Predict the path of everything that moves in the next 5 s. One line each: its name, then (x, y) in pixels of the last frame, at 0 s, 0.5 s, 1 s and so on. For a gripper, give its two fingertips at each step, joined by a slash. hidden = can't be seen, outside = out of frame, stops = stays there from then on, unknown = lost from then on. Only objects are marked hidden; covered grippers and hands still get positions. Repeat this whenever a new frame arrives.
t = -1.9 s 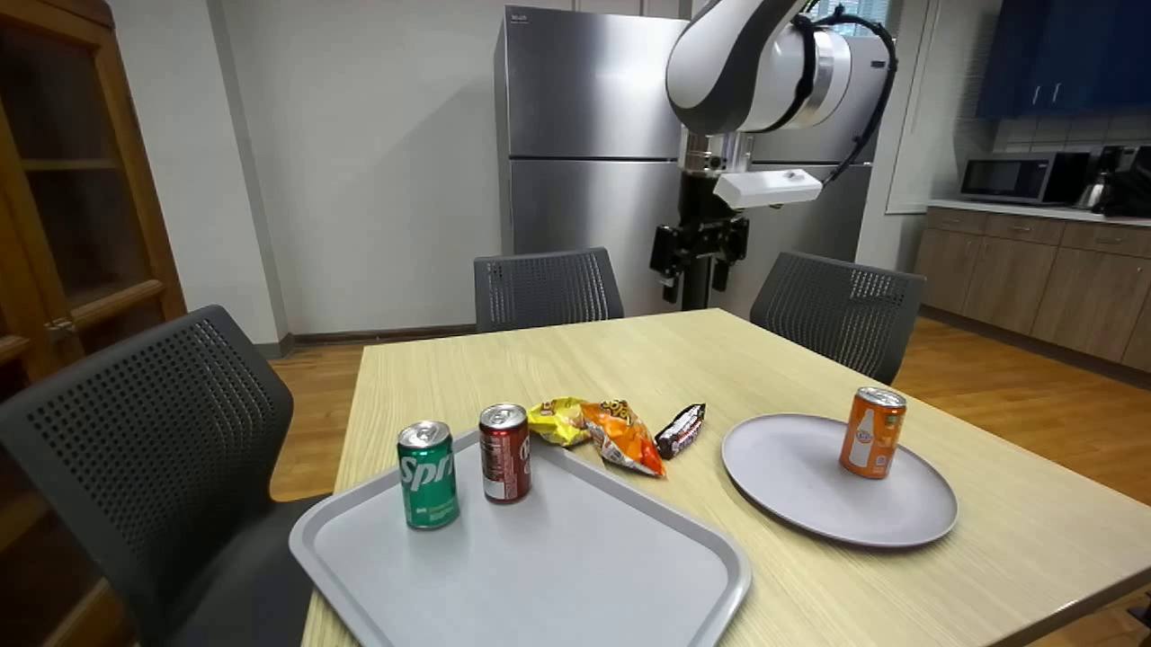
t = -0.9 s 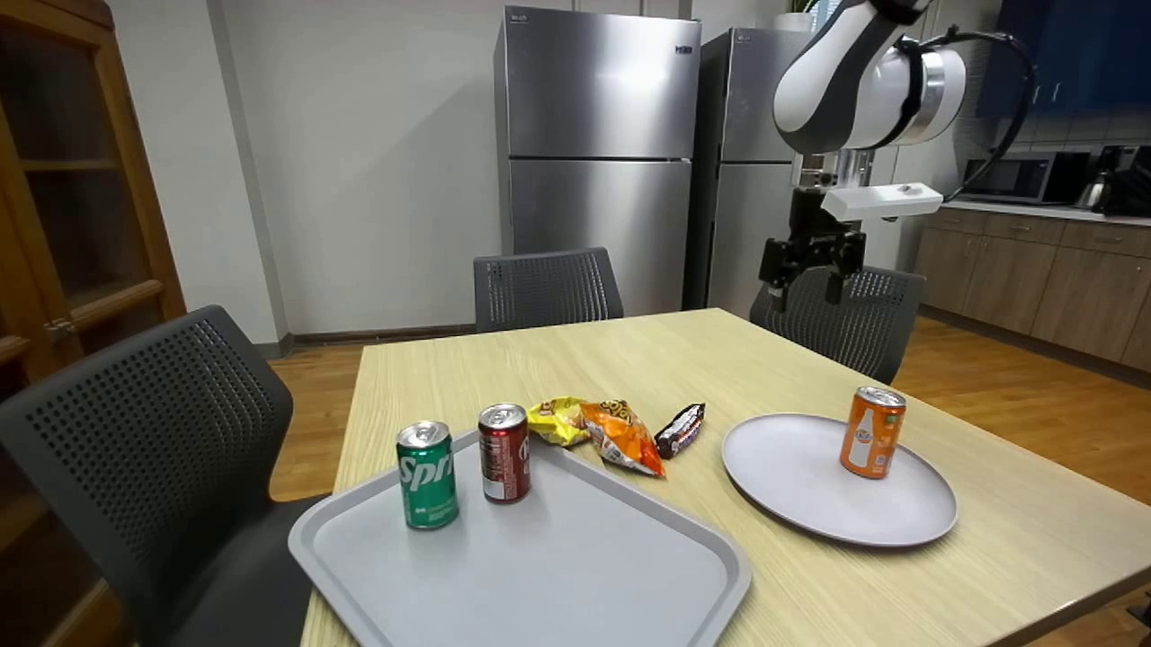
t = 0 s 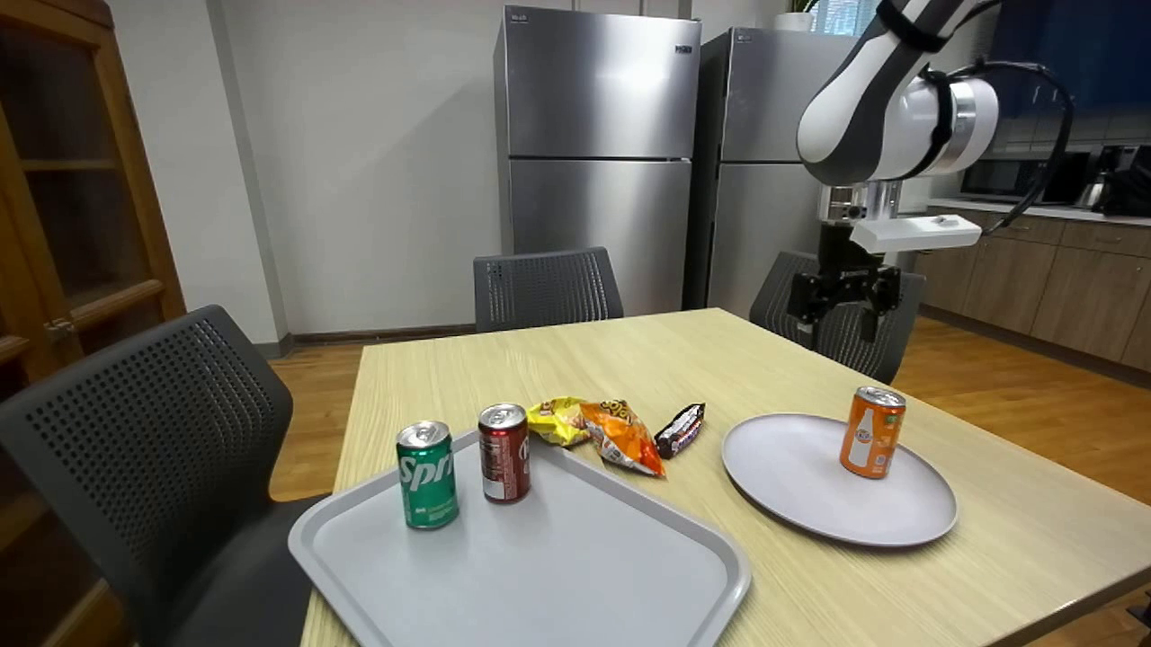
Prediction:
orange soda can: (872, 433) (872, 433) (872, 433) (872, 433) (872, 433) (872, 433) (872, 433) (871, 432) (853, 420) (832, 405) (797, 412)
gripper: (865, 341)/(814, 350) (883, 369)/(828, 378) (900, 387)/(842, 396) (913, 401)/(854, 410) (919, 412)/(859, 421) (917, 411)/(857, 420) (915, 409)/(855, 418) (903, 415)/(863, 421) (883, 403)/(844, 410) (865, 386)/(824, 393) (837, 383)/(796, 393)

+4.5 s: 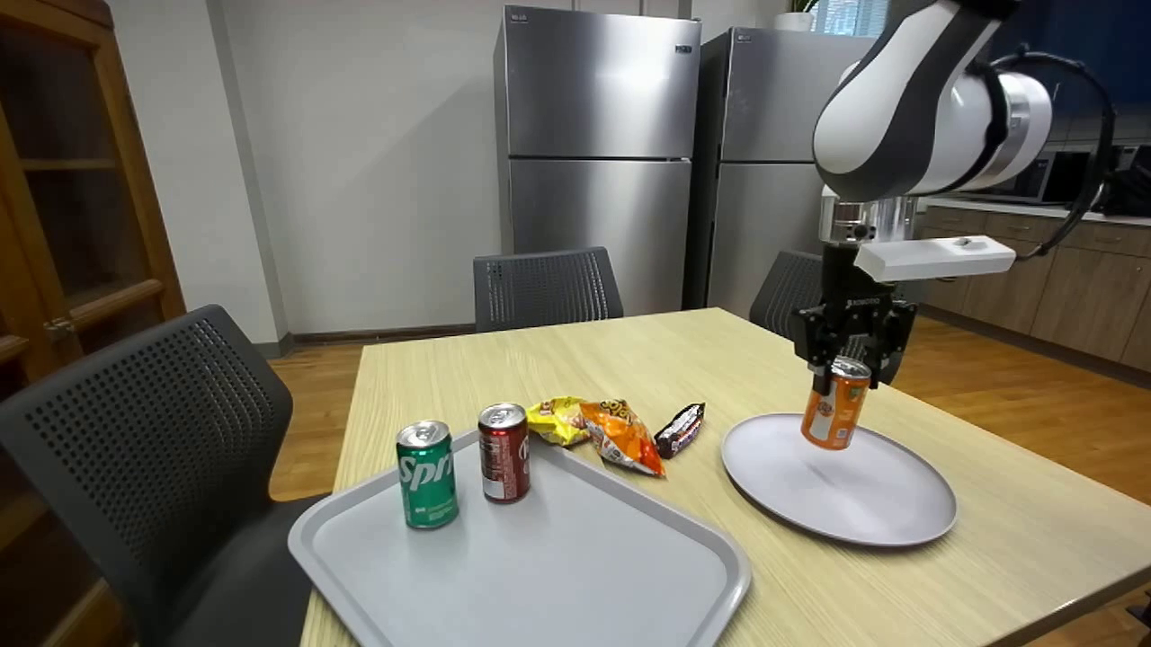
orange soda can: (834, 404) (800, 411) (765, 419) (733, 426) (709, 442) (682, 469) (654, 492) (624, 505) (601, 507) (591, 495) (589, 491)
gripper: (867, 387)/(826, 394) (839, 383)/(799, 393) (797, 386)/(758, 402) (761, 395)/(726, 416) (735, 405)/(708, 431) (705, 427)/(688, 462) (671, 448)/(659, 485) (638, 464)/(625, 501) (614, 465)/(603, 502) (606, 455)/(596, 492) (603, 449)/(592, 489)

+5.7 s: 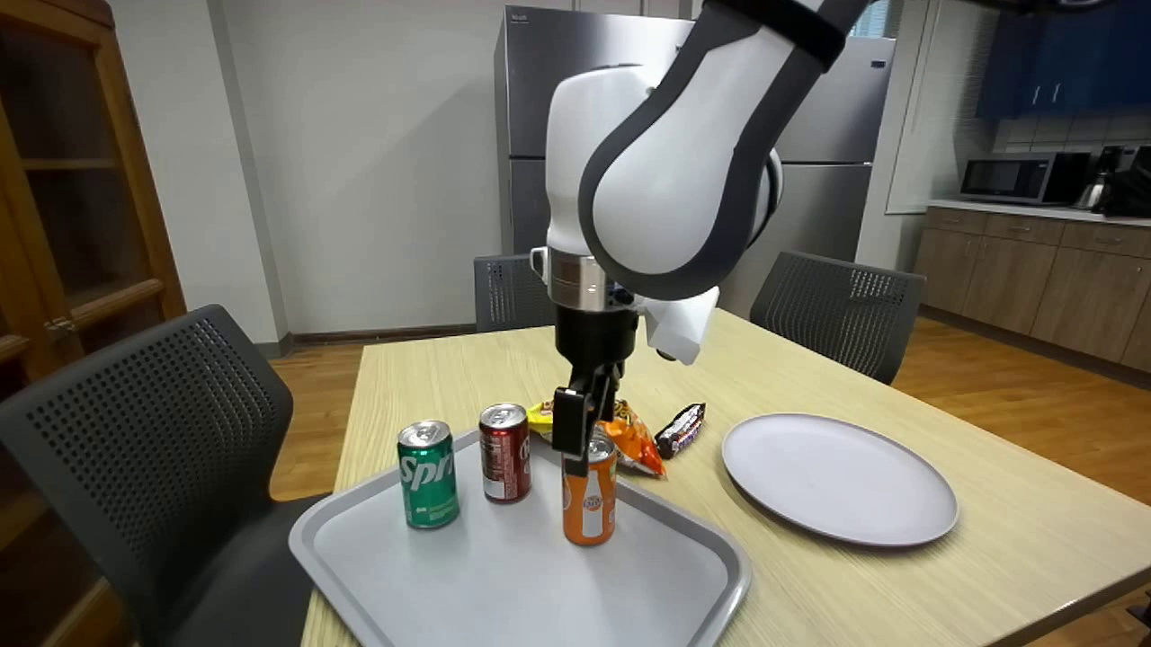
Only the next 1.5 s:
gripper: (600, 421)/(579, 472) (612, 389)/(585, 434) (647, 370)/(617, 412) (685, 356)/(650, 394)

